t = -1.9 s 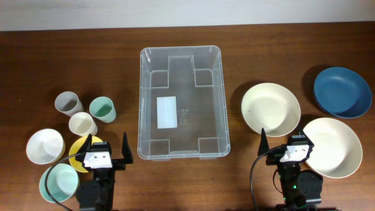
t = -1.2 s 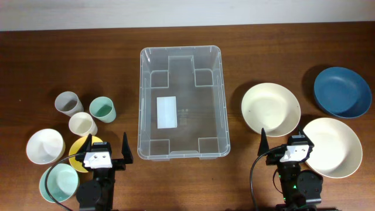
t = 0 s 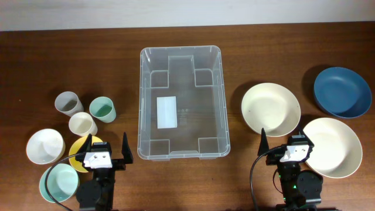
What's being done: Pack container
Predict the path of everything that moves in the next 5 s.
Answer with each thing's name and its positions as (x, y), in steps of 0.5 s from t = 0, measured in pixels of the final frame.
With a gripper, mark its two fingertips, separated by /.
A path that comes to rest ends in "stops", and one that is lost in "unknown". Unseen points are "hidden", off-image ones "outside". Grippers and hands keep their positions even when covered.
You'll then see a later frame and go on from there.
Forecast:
large cream bowl: (271, 110) (271, 110) (271, 110) (271, 110) (270, 109) (267, 109) (265, 109) (258, 102) (244, 87) (231, 71) (207, 71)
robot's left gripper: (91, 135)/(124, 133) (91, 134)/(123, 132) (91, 135)/(123, 133) (77, 116)/(112, 110) (89, 112)/(120, 107) (89, 111)/(121, 107) (89, 111)/(121, 106) (89, 111)/(121, 106) (89, 111)/(121, 106) (89, 111)/(121, 106) (78, 108)/(110, 101)
robot's right gripper: (264, 129)/(295, 127) (264, 129)/(295, 127) (264, 130)/(295, 129) (291, 98)/(325, 103) (294, 90)/(320, 99) (280, 104)/(303, 113) (282, 105)/(293, 109) (280, 107)/(283, 108) (278, 105)/(278, 105) (287, 72)/(287, 72) (218, 64)/(218, 64)

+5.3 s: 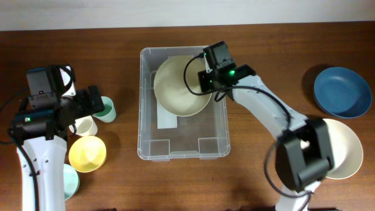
large blue bowl: (342, 92) (342, 92) (342, 92) (342, 93) (340, 88) (334, 75) (328, 62) (297, 63) (250, 73) (202, 83) (184, 86)
large cream bowl: (332, 149) (332, 149) (332, 149) (332, 149) (331, 150) (329, 154) (327, 157) stops
robot's right gripper: (208, 77)/(208, 77) (203, 82)/(212, 80) (253, 43)/(275, 42) (306, 78)/(330, 84) (306, 97)/(326, 103) (321, 101)/(321, 101) (312, 79)/(312, 79) (217, 54)/(217, 54) (175, 94)/(175, 94) (172, 101)/(179, 89) (309, 50)/(336, 65)

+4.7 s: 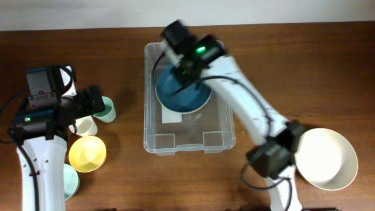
large cream bowl: (326, 159) (326, 159) (326, 159) (326, 159) (326, 159) (326, 162) (330, 132) (290, 70) (210, 55) (186, 73) (183, 82)
robot's right gripper: (186, 73)/(200, 63) (337, 63)/(362, 90) (312, 116)/(326, 141) (303, 124)/(315, 148) (305, 132)/(312, 145) (311, 139)/(311, 139) (307, 116)/(307, 116) (263, 78)/(263, 78) (188, 83)/(188, 83) (181, 101)/(182, 92) (192, 69)/(216, 47)

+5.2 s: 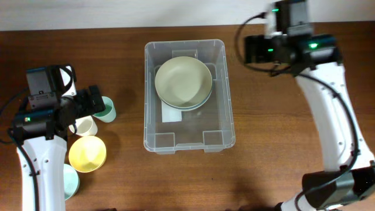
green cup: (103, 110) (103, 110) (103, 110) hidden hidden hidden (210, 130) (214, 134) stops
robot's left gripper: (65, 106)/(98, 96) (73, 102)/(106, 94) (97, 106)/(125, 101) (114, 106)/(117, 105) (120, 91)/(120, 91) (195, 94)/(196, 94) (219, 133)/(220, 134) (215, 132)/(224, 137) (179, 86)/(197, 93) (79, 91)/(101, 85) (89, 123)/(108, 116)
robot's right gripper: (248, 49)/(280, 46) (309, 92)/(341, 110) (309, 95)/(342, 113) stops

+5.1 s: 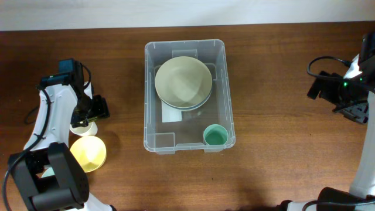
cream cup: (83, 124) (83, 124) (96, 115) (104, 107) hidden (214, 131) stops
grey cup: hidden hidden hidden (69, 104) (69, 104) (69, 104) (69, 104) (69, 104) (71, 106) (78, 103) hidden
robot's left gripper: (87, 122)/(106, 116) (91, 123)/(106, 118) (104, 119)/(104, 119) (153, 84)/(153, 84) (217, 124)/(217, 125) (216, 130)/(227, 137) (168, 105)/(192, 113) (71, 99)/(96, 90) (76, 109)/(93, 102) (86, 107)/(87, 107) (135, 73)/(136, 73)

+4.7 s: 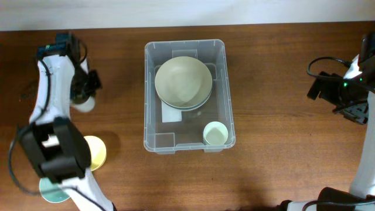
grey cup: (81, 99) hidden hidden hidden (216, 132) stops
small yellow bowl: (87, 154) hidden (87, 154) (87, 154) hidden (87, 154) (87, 154) (90, 144) (96, 120) (125, 90) (160, 114)
robot's left gripper: (94, 95)/(94, 95) (176, 88)/(177, 88) (223, 127)/(223, 128) (214, 128)/(231, 141) (104, 91)/(132, 87) (81, 142)/(106, 128) (91, 149)/(113, 136) (99, 148)/(112, 140) (103, 128)/(103, 128) (145, 83)/(145, 83) (185, 113)/(185, 113)

